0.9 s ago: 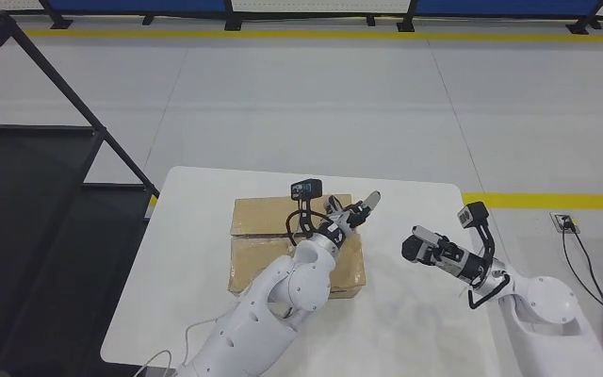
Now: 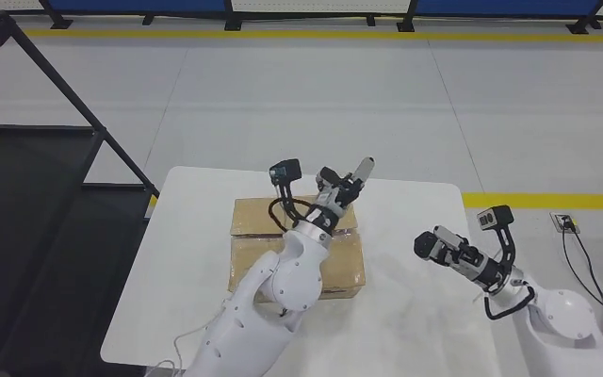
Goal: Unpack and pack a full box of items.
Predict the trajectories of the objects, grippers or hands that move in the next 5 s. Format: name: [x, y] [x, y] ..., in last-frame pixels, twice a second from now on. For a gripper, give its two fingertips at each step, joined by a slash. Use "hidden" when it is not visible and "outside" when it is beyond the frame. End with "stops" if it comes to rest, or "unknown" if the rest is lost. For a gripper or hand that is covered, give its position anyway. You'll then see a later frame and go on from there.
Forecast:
robot's left gripper: [329, 174]/[373, 160] [176, 201]/[180, 176] [179, 244]/[184, 218] [172, 247]/[174, 220] [171, 244]/[173, 217] [164, 251]/[163, 225] [163, 254]/[160, 228] [159, 258]/[155, 232] [156, 261]/[150, 237] [155, 264]/[148, 240] [156, 266]/[148, 243]
robot's right gripper: [438, 228]/[417, 240] [431, 225]/[412, 233] [351, 226]/[356, 235] [331, 209]/[344, 225] [322, 217]/[337, 232] [297, 218]/[317, 231] [282, 222]/[303, 235] [260, 222]/[284, 237] [239, 222]/[264, 239] [219, 221]/[248, 238] [205, 227]/[236, 243]

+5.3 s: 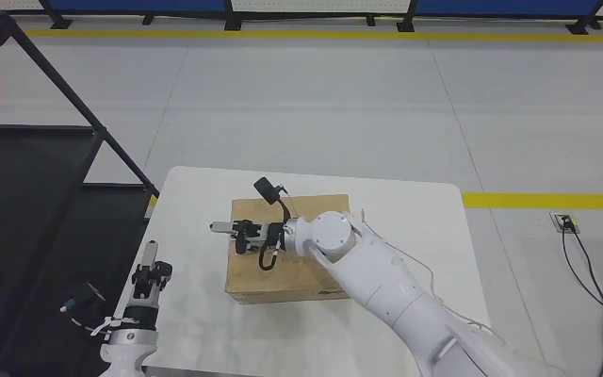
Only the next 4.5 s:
robot's left gripper: [159, 265]/[152, 242] [171, 257]/[169, 233] [176, 250]/[176, 227] [174, 249]/[174, 226] [175, 250]/[174, 226] [176, 248]/[176, 224] [178, 247]/[179, 224] [179, 247]/[182, 223] [178, 248]/[180, 224] [177, 250]/[177, 226]
robot's right gripper: [212, 225]/[240, 242] [241, 222]/[267, 241] [277, 219]/[301, 239] [269, 226]/[290, 244] [259, 230]/[285, 248] [285, 222]/[310, 243] [324, 206]/[342, 233] [354, 203]/[363, 233] [360, 202]/[364, 228] [351, 201]/[362, 229]

